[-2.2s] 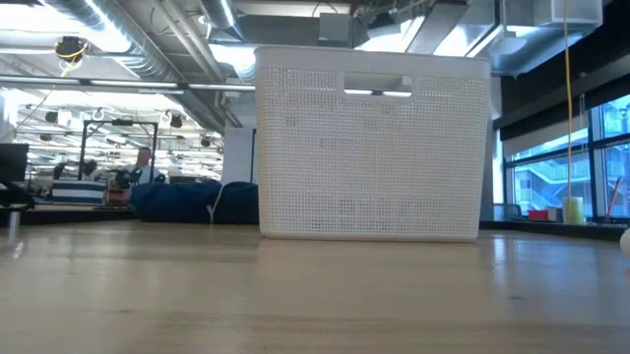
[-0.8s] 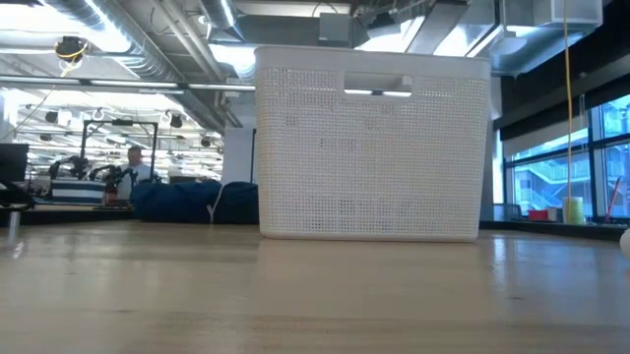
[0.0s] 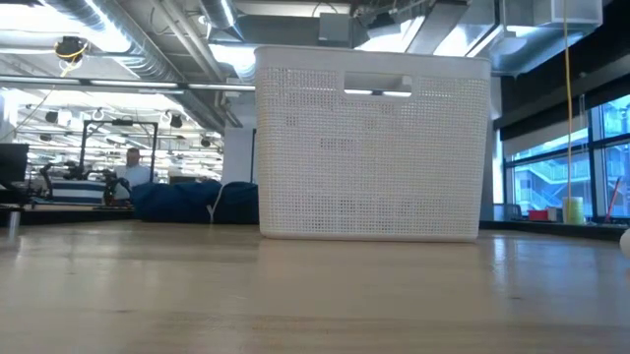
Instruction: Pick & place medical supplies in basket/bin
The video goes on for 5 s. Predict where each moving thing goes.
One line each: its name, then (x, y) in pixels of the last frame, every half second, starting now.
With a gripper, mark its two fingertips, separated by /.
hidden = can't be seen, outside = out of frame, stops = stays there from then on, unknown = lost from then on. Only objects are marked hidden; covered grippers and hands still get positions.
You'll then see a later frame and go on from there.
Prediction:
small red and white medical package: hidden hidden hidden hidden hidden hidden hidden hidden hidden (319, 112) (337, 148)
robot's right gripper: outside outside outside outside outside outside outside outside outside (328, 92)/(330, 94) (345, 144)/(345, 144)

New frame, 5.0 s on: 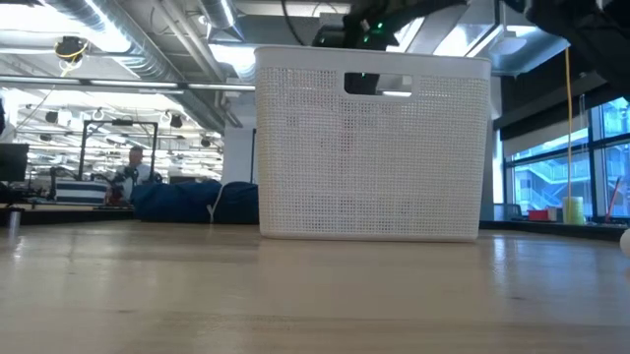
small red and white medical package: (337, 148) (337, 180) (337, 187) stops
robot's right gripper: (345, 144)/(345, 144) (346, 178)/(345, 177) (345, 179)/(344, 179) (329, 133)/(332, 136) (313, 9)/(320, 30) outside outside outside outside outside outside

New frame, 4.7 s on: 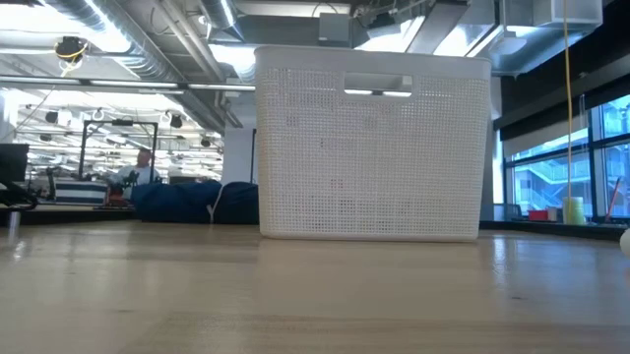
robot's left gripper: outside outside outside outside outside outside outside (42, 31)/outside outside outside outside

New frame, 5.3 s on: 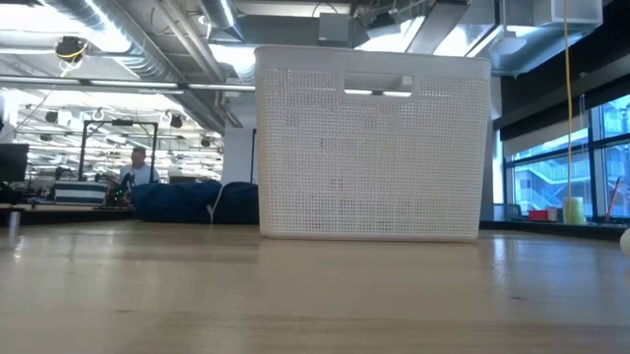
robot's left gripper: outside outside outside outside outside (238, 8)/outside (238, 15)/outside (236, 19)/outside stops
robot's right gripper: outside outside outside outside (326, 18)/(327, 25) (335, 128)/(338, 130) (346, 171)/(351, 171) (355, 185)/(360, 183) (358, 196)/(364, 194) (356, 198)/(366, 196) (351, 173)/(363, 175)

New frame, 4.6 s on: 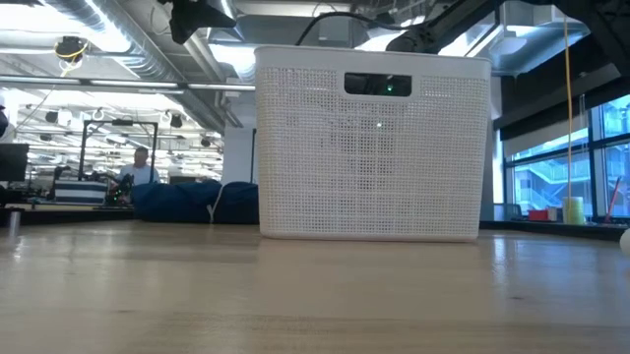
robot's left gripper: (234, 23)/outside (234, 23)/outside (234, 22)/outside outside (229, 5)/outside outside outside outside outside outside outside
robot's right gripper: (356, 197)/(367, 196) (348, 162)/(360, 165) (306, 65)/(318, 80) outside/(311, 8) outside outside outside outside/(341, 9) outside/(332, 23) outside/(325, 38) (304, 3)/(320, 47)

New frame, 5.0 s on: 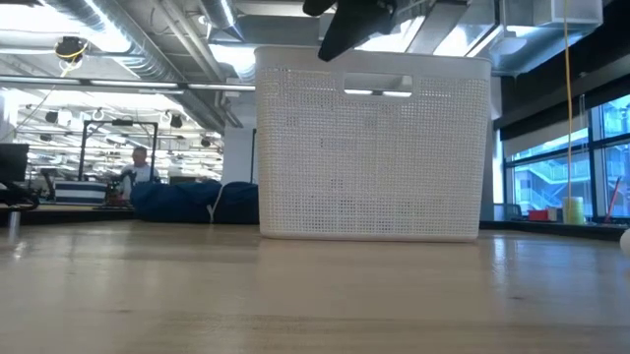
robot's right gripper: (304, 3)/(320, 47) (304, 3)/(320, 47) (304, 3)/(320, 47) outside/(302, 33) outside outside outside outside outside outside outside

